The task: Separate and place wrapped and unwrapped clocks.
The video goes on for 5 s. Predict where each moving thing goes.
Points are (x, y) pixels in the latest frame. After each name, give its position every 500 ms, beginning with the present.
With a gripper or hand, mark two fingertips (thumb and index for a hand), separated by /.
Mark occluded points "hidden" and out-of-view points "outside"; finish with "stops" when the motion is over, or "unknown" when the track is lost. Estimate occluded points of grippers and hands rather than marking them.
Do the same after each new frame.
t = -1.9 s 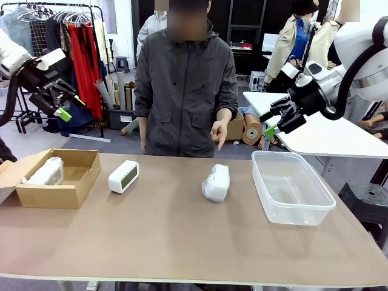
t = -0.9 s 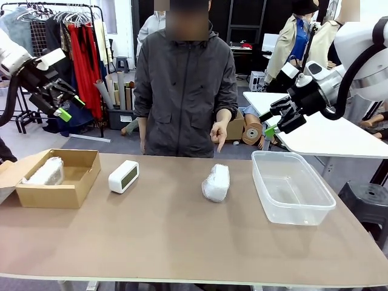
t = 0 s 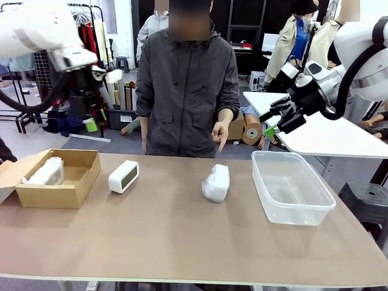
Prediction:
hand on the left: (146, 151)/(146, 155) (150, 151)/(151, 155) (155, 151)/(155, 156) (158, 152)/(158, 156) (158, 152)/(159, 156) (157, 152)/(158, 156) stops
robot's left gripper: (95, 131)/(105, 121) (143, 139)/(143, 126) (150, 145)/(151, 131) (152, 146)/(152, 132) (174, 151)/(167, 137) (191, 149)/(180, 135) (202, 154)/(187, 141) (200, 156)/(184, 143) (210, 160)/(189, 152) (226, 168)/(204, 163) (233, 177)/(211, 174)

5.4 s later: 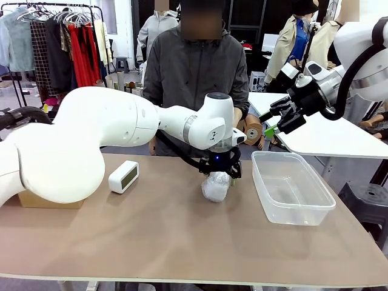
bubble-wrapped clock: (216, 183) (216, 183) (214, 180) (206, 164) (199, 144) (196, 130) (196, 125) (196, 126) (195, 127) (164, 109) (110, 101)
robot's left gripper: (234, 184)/(211, 180) (232, 187)/(210, 181) (225, 185)/(211, 181) (215, 166)/(203, 162) (208, 146)/(195, 140) (205, 129)/(192, 123) (205, 129)/(192, 122) (205, 129)/(192, 122) (203, 131)/(190, 124) (174, 116)/(161, 108) (119, 99)/(105, 89)

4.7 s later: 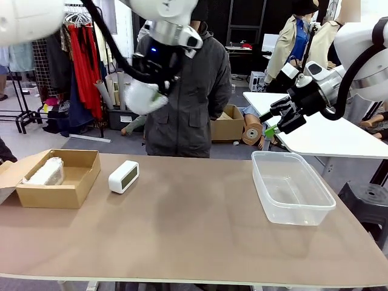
bubble-wrapped clock: (146, 96) (85, 104) (77, 115) (68, 126) (69, 141) (69, 155) (67, 164) (66, 172) (68, 177) stops
robot's left gripper: (157, 102)/(143, 93) (97, 108)/(82, 98) (75, 128)/(59, 120) (81, 128)/(65, 119) (85, 152)/(70, 145) (79, 154)/(63, 149) (76, 164)/(61, 161) (77, 173)/(61, 171) (79, 181)/(64, 179) (79, 181)/(64, 179) (82, 172)/(56, 169)

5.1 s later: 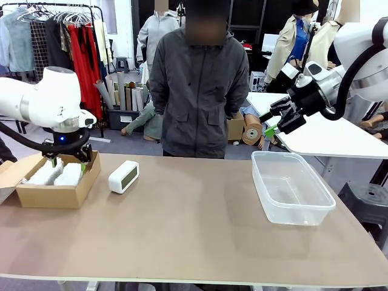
robot's left gripper: (82, 169)/(56, 166) (85, 157)/(58, 154) (85, 159)/(58, 156) (85, 159)/(58, 156) (96, 163)/(71, 161) (103, 149)/(83, 146) (116, 140)/(100, 138) (115, 141)/(100, 139) (115, 141)/(100, 139) (116, 141)/(101, 138) (125, 121)/(119, 117)

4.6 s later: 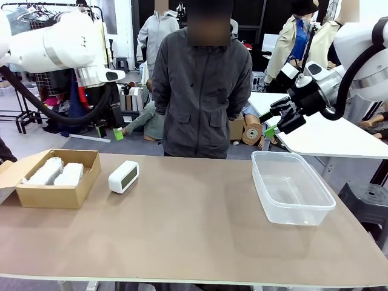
hand on the left: outside outside outside (160, 149)/(161, 154) (160, 150)/(161, 154) (158, 151)/(157, 154) (156, 146)/(151, 148) (156, 128)/(146, 129) (160, 128)/(145, 136) (161, 129)/(145, 140) (162, 129)/(145, 139)
robot's left gripper: (119, 139)/(104, 137) (123, 117)/(119, 113) (99, 118)/(109, 110) (87, 120)/(99, 107) (89, 117)/(97, 104) stops

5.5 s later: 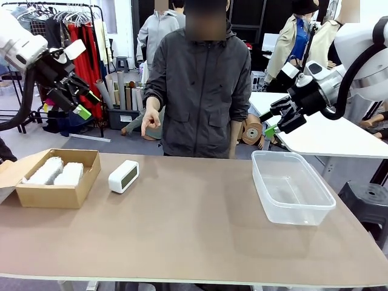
robot's right gripper: (261, 121)/(266, 133) (261, 121)/(266, 133) (261, 121)/(266, 133) (249, 123)/(254, 136) (195, 142)/(199, 155) (161, 145)/(154, 154) (153, 141)/(143, 155) (155, 139)/(145, 152) (157, 139)/(139, 153) (150, 149)/(126, 157) (145, 153)/(121, 158)

